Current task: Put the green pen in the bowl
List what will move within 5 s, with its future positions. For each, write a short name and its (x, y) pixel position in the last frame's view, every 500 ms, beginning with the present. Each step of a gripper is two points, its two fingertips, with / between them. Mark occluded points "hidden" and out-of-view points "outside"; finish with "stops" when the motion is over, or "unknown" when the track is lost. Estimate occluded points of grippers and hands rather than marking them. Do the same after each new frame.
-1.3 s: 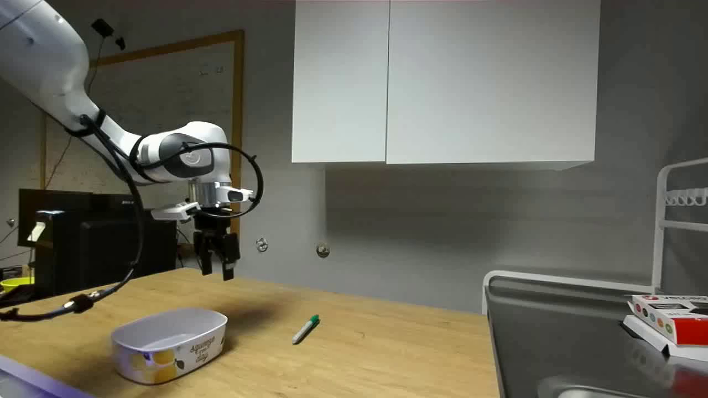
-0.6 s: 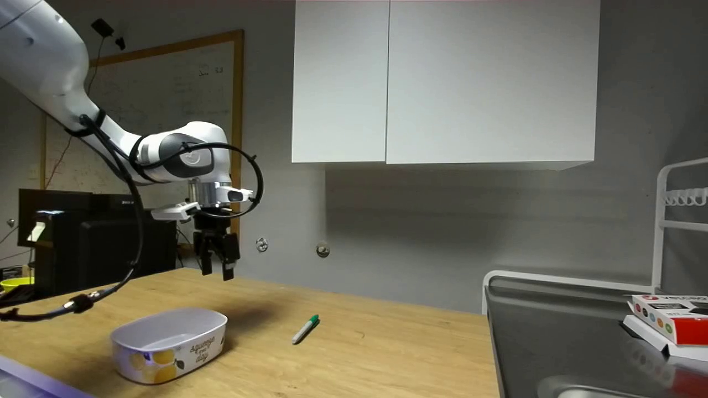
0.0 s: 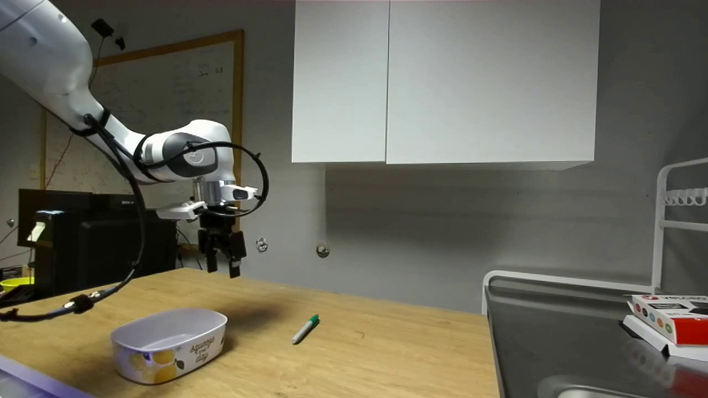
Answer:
green-capped marker pen: (305, 329) (305, 329) (305, 329) (305, 329) (306, 329) (306, 329) (313, 330) (312, 306) (305, 280) (289, 260) (253, 273)
gripper: (234, 277)/(213, 272) (271, 273)/(244, 269) (304, 294)/(273, 287) (313, 309)/(281, 301) (322, 321)/(290, 313) (327, 334)/(303, 327) (321, 332)/(314, 330) (322, 318)/(316, 317) (309, 276)/(305, 274) (295, 257)/(293, 256) (247, 271)/(247, 269)

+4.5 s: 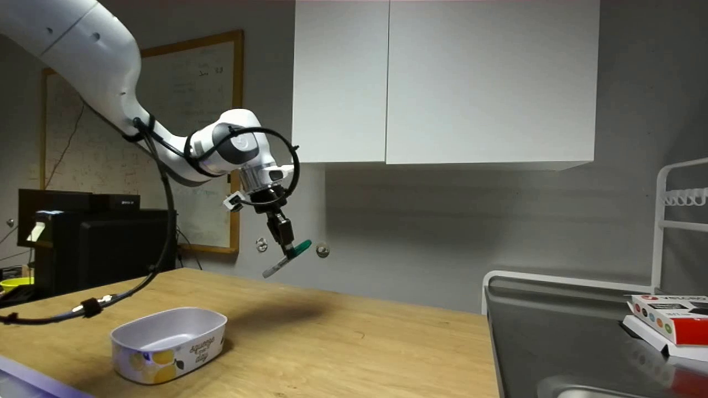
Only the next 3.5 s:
green-capped marker pen: (288, 259) (251, 274) (214, 289) hidden hidden hidden hidden hidden
gripper: (293, 258)/(291, 257) (244, 271)/(244, 270) (218, 288)/(219, 286) (203, 311)/(205, 309) (176, 336)/(183, 331) (163, 331)/(179, 320) (166, 320)/(184, 309) (179, 296)/(192, 283)

